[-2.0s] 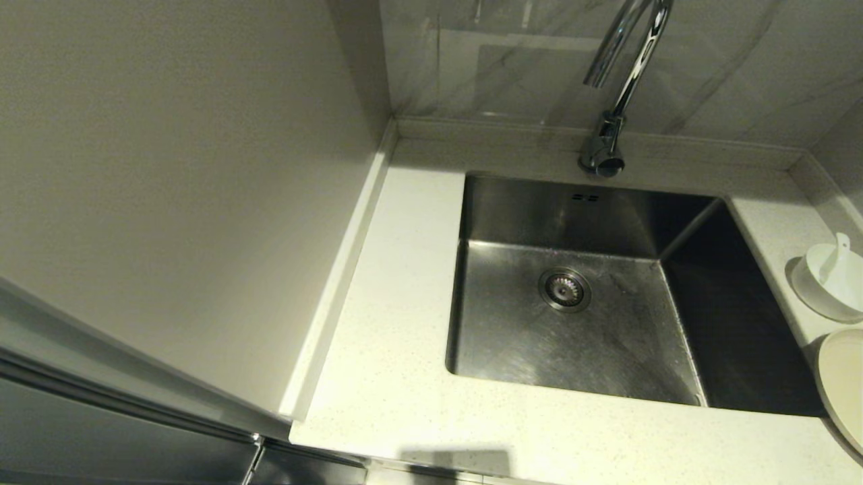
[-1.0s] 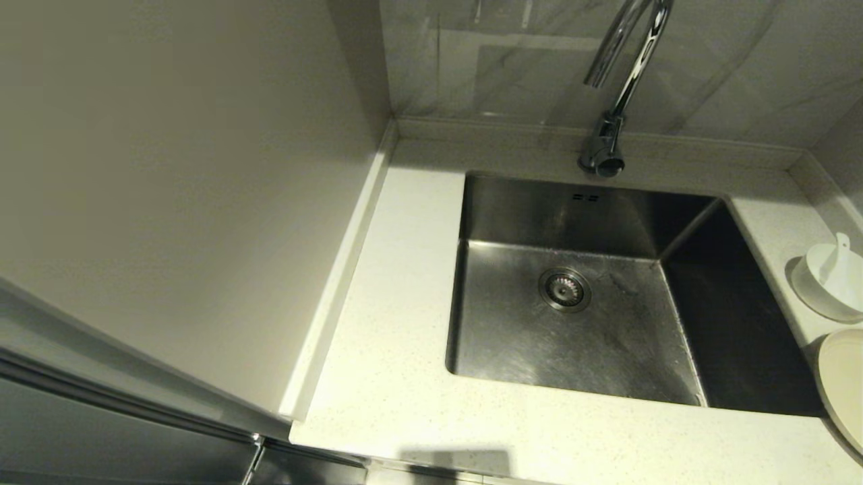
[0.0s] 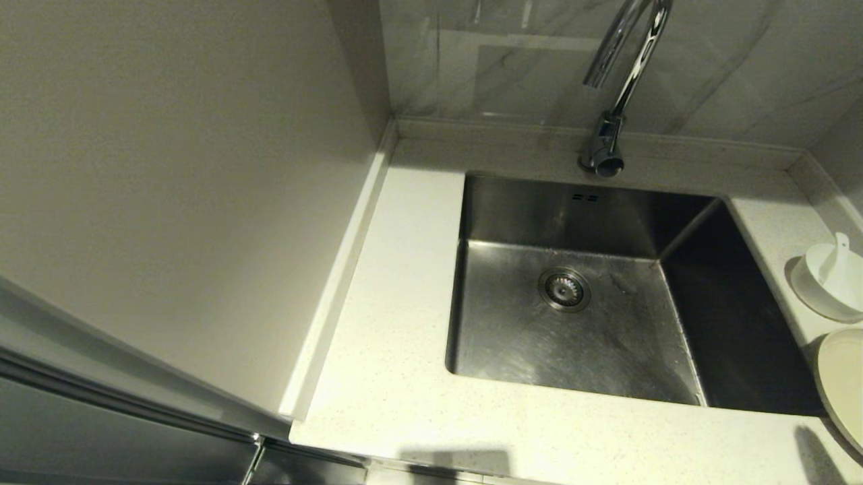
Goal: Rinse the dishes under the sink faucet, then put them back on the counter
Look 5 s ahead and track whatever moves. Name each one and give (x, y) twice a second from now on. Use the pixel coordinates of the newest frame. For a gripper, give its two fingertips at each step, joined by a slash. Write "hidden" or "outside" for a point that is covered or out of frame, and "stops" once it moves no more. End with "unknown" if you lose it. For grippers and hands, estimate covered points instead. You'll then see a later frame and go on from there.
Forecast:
robot's right gripper: outside outside outside outside outside outside (842, 391)/outside (808, 387)/outside (797, 388)/outside stops

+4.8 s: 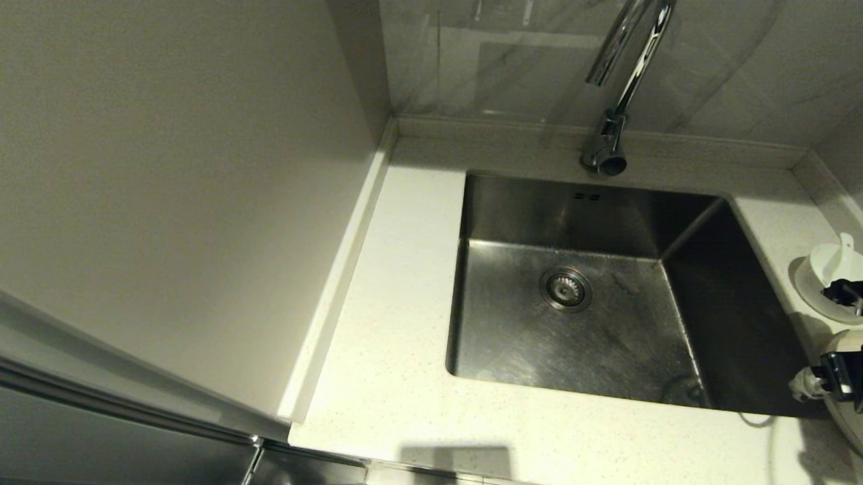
beige plate: (860, 391) (860, 391) (860, 391) (861, 388) (862, 376) (862, 364) hidden (859, 259) (802, 258) (707, 263) (667, 292)
robot's right gripper: (797, 388)/outside (800, 390)/outside (800, 395)/outside (819, 400)/outside (845, 391)/(851, 391) outside outside outside (745, 255)/(749, 253) (660, 282)/(663, 280) (620, 307)/(622, 305)

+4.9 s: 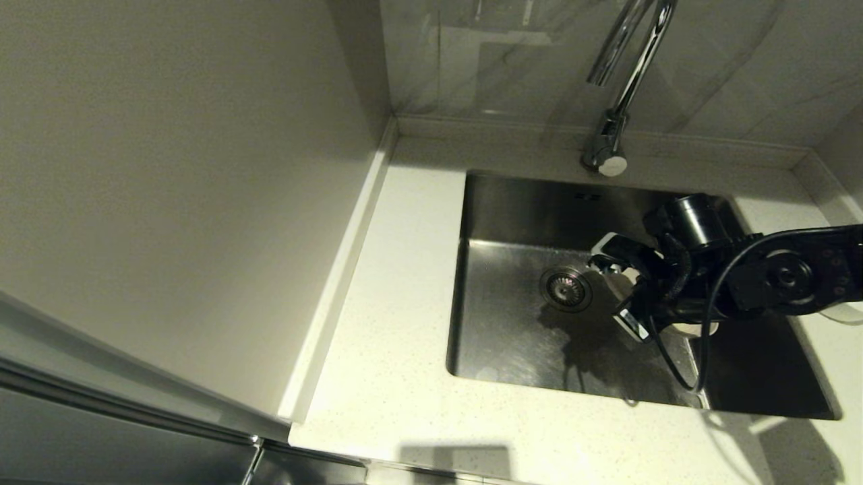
beige plate: (669, 291) (658, 295) (647, 300) (642, 302) stops
robot's right gripper: (624, 305)/(626, 303) (600, 303)/(602, 302) (612, 307)/(617, 304) (608, 299)/(639, 282) (644, 259)/(691, 240) (818, 215)/(820, 215) outside (838, 239)/outside (817, 235)/outside (818, 245)/outside (817, 245)/outside

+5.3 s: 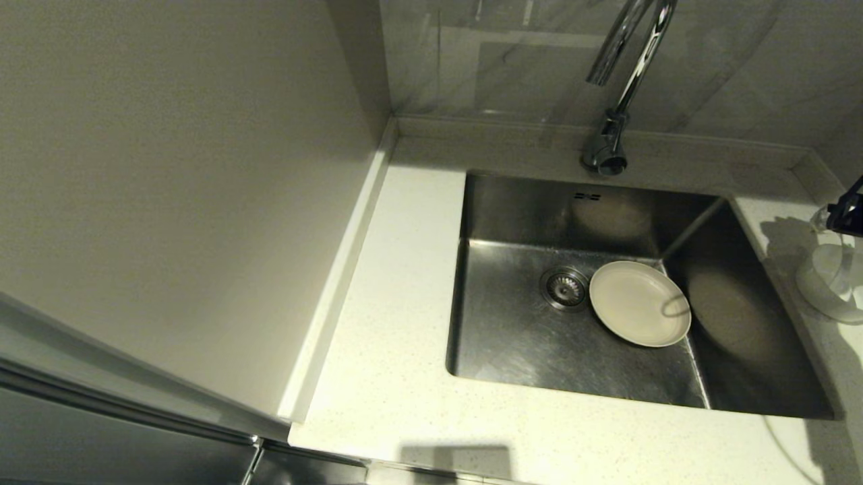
white bowl: (836, 283) (836, 283) (836, 283) (836, 283) (834, 287) (819, 310) (793, 316) (704, 348) (677, 364) (665, 376) (662, 379)
white soup spoon: (839, 264) (839, 264) (839, 264) (839, 264) (841, 265) (855, 271) hidden hidden hidden (736, 257) (696, 285)
robot's right gripper: (813, 231)/outside (807, 217)/outside (804, 228)/outside (805, 238)/outside (823, 242)/(862, 249) (843, 243)/(846, 244) (844, 233)/(848, 233) (846, 231)/(849, 231) (816, 206)/(819, 206) (722, 217)/(725, 216) (681, 248)/(684, 248)

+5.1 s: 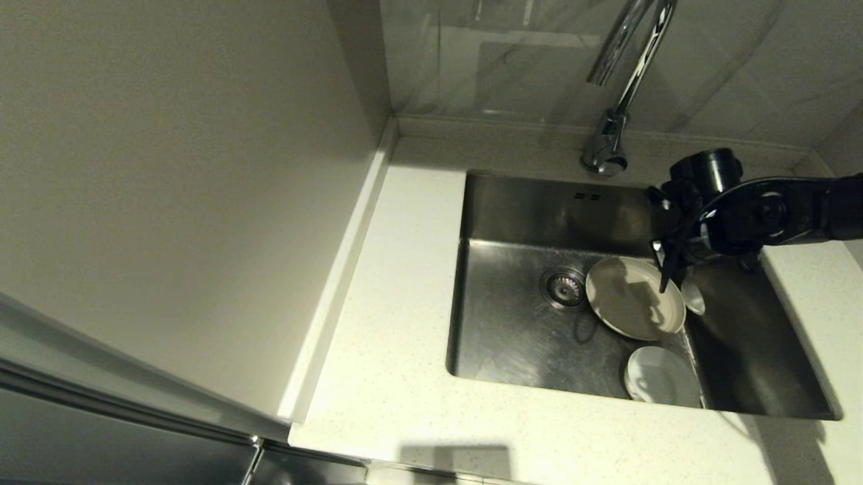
white soup spoon: (689, 290) (644, 296) (628, 295) (617, 295) (611, 292) stops
robot's right gripper: (677, 252)/(679, 251) (646, 252)/(648, 251) (630, 248)/(632, 247) (611, 256)/(639, 247) (631, 226)/(673, 211) (673, 224)/(706, 210) (724, 258)/(726, 257) (718, 309)/(719, 308) (694, 332)/(702, 327) (644, 323)/(687, 315) (646, 346)/(703, 347)

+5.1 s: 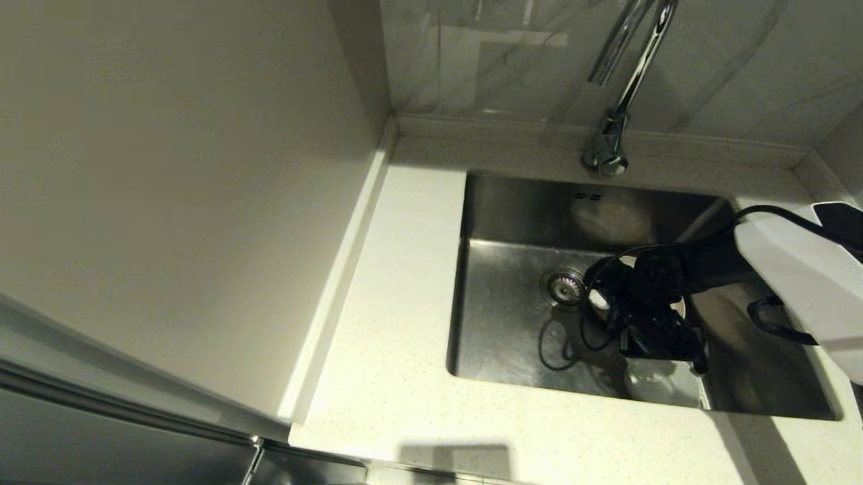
white bowl: (662, 379) (655, 377) (647, 376) (645, 376) (644, 375) (644, 374) (667, 375) (679, 374) stops
robot's right gripper: (637, 355)/(695, 358) (623, 361)/(683, 366) (609, 355)/(670, 362) (596, 353)/(655, 361) (590, 349)/(645, 355) (608, 351)/(653, 356) (633, 332)/(634, 332) (654, 307)/(656, 307) (670, 305)/(672, 305) (658, 314)/(661, 314) (631, 330)/(672, 328)

